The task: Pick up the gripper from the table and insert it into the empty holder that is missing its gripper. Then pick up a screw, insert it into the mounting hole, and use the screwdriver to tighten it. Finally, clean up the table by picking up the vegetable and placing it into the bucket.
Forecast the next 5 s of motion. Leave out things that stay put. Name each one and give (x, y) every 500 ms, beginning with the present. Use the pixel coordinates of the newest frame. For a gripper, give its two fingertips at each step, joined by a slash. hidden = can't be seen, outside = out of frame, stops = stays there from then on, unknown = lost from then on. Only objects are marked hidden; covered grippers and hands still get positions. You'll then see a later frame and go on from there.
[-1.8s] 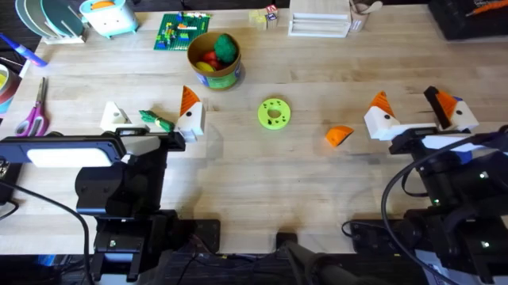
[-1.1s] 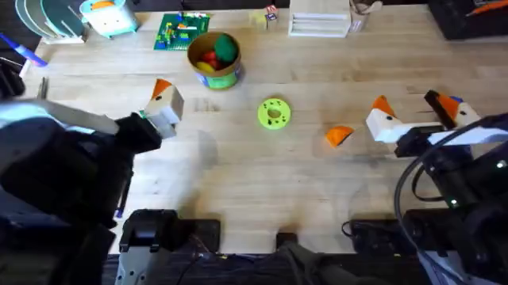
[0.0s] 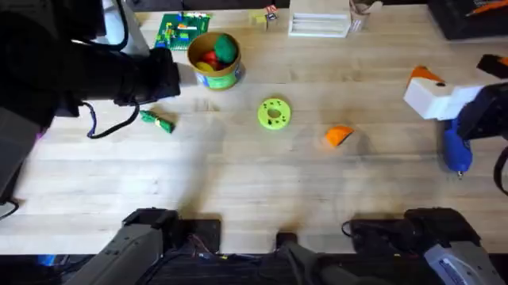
left gripper: (145, 54)/(189, 75) (232, 16)/(291, 38) (234, 27)/(294, 66) (234, 46)/(294, 96) (224, 87)/(277, 133) (231, 95)/(278, 144) stops
right gripper: (419, 66)/(483, 59) (419, 66)/(483, 58) (419, 66)/(483, 58) (419, 66)/(483, 58) (419, 66)/(483, 58) (419, 66)/(483, 58) (419, 66)/(483, 58) (382, 99)/(426, 82) (344, 132)/(369, 106) (333, 140)/(348, 118) (336, 139)/(341, 127)

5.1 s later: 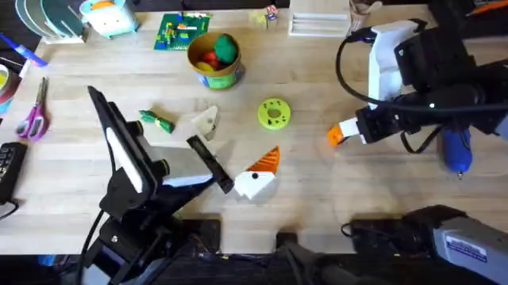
orange gripper finger: (340, 135) (342, 64) (292, 89) (253, 116) (245, 128) (243, 127) (240, 125) (233, 124) (226, 124) (226, 124) (231, 126)
left gripper: (233, 97)/(279, 146) (233, 97)/(279, 146) (236, 98)/(280, 147) (244, 104)/(282, 152) (251, 112)/(285, 158) (253, 114)/(285, 159) (253, 115)/(284, 157) (250, 114)/(282, 152) (247, 113)/(279, 147) (248, 113)/(279, 148) (254, 118)/(283, 154)
right gripper: (337, 139)/(340, 129) (335, 68)/(337, 58) (288, 95)/(287, 83) (252, 124)/(255, 109) (243, 137)/(250, 118) (241, 135)/(248, 115) (237, 133)/(244, 113) (230, 131)/(234, 112) (223, 129)/(223, 110) (222, 130)/(221, 110) (229, 132)/(223, 108)

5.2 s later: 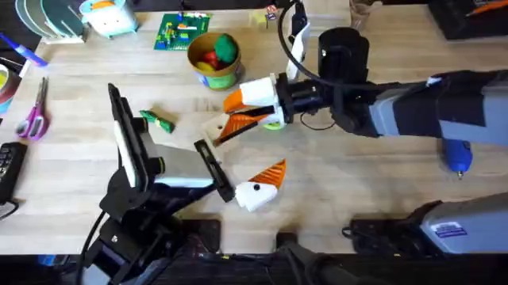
small black screw: hidden hidden (270, 122) (270, 122) (270, 122) hidden hidden hidden hidden hidden (274, 70)
lime green screw holder ring: (274, 114) (274, 114) (274, 114) (274, 114) (274, 114) (274, 114) (274, 114) (275, 113) (282, 110) (290, 106) (295, 104)
right gripper: (234, 133)/(224, 107) (255, 99)/(242, 81) (273, 81)/(258, 70) (275, 116)/(266, 108) (274, 119)/(266, 119) (271, 122)/(266, 125) (271, 121)/(268, 125) (273, 116)/(269, 118) (278, 96)/(275, 97) (283, 75)/(280, 76) (276, 65)/(273, 66)

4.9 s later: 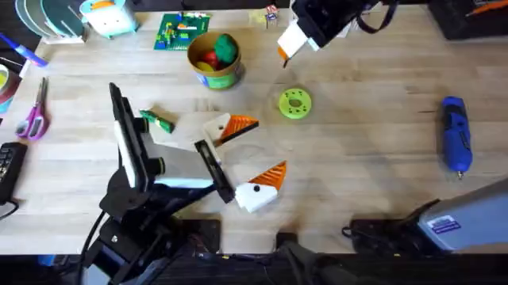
orange gripper finger: (234, 128) (234, 128) (234, 128) (234, 128) (234, 128) (235, 129) (236, 130) (235, 129) (235, 129) (249, 146) (249, 146)
small black screw: (285, 63) (236, 97) (219, 130) (220, 128) hidden hidden hidden hidden (221, 127) (232, 146) (232, 146)
left gripper: (259, 122)/(287, 161) (259, 122)/(286, 161) (259, 122)/(286, 160) (259, 122)/(287, 160) (259, 122)/(287, 160) (259, 123)/(287, 161) (260, 123)/(287, 162) (260, 123)/(287, 162) (260, 123)/(287, 162) (270, 139)/(271, 140) (270, 139)/(271, 140)
right gripper: (287, 59)/(284, 59) (238, 92)/(234, 93) (221, 125)/(217, 127) (221, 124)/(217, 125) (222, 122)/(219, 124) (223, 124)/(219, 126) (224, 125)/(219, 128) (228, 124)/(212, 144) (317, 71)/(294, 129) (363, 81)/(337, 125) (405, 67)/(388, 84)

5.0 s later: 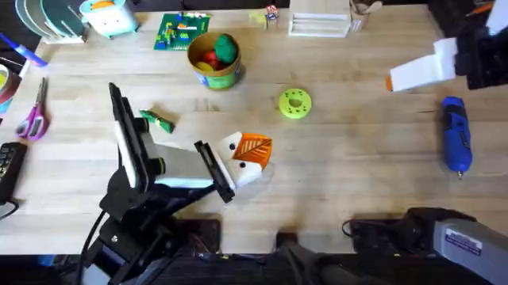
blue electric screwdriver: (456, 135) (456, 135) (456, 135) (456, 135) (456, 135) (458, 135) (468, 126) (490, 104) (492, 51) (399, 28) (252, 38)
right gripper: (405, 67)/(388, 84) (504, 70)/(460, 75) (480, 109)/(438, 109) (470, 127)/(428, 125) (471, 127)/(430, 125) (470, 124)/(436, 122) (477, 109)/(454, 108) (499, 80)/(483, 77) outside outside (242, 0)/(232, 6)

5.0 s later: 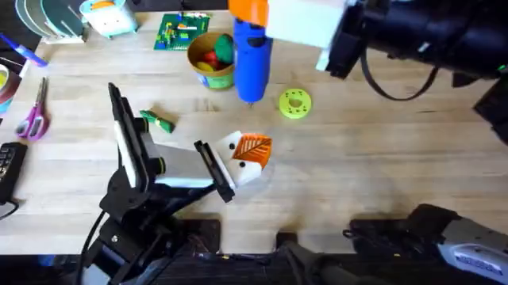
blue electric screwdriver: (252, 38) (218, 61) (214, 65) (210, 69) (206, 74) (208, 70) (209, 67) (209, 66) (209, 66) (213, 59) (225, 42)
right gripper: (242, 0)/(232, 6) (200, 30)/(190, 51) (196, 38)/(187, 58) (193, 46)/(183, 65) (189, 54)/(180, 73) (190, 50)/(182, 69) (192, 47)/(184, 66) (192, 46)/(184, 65) (192, 46)/(184, 65) (196, 38)/(188, 53) (208, 17)/(199, 25)

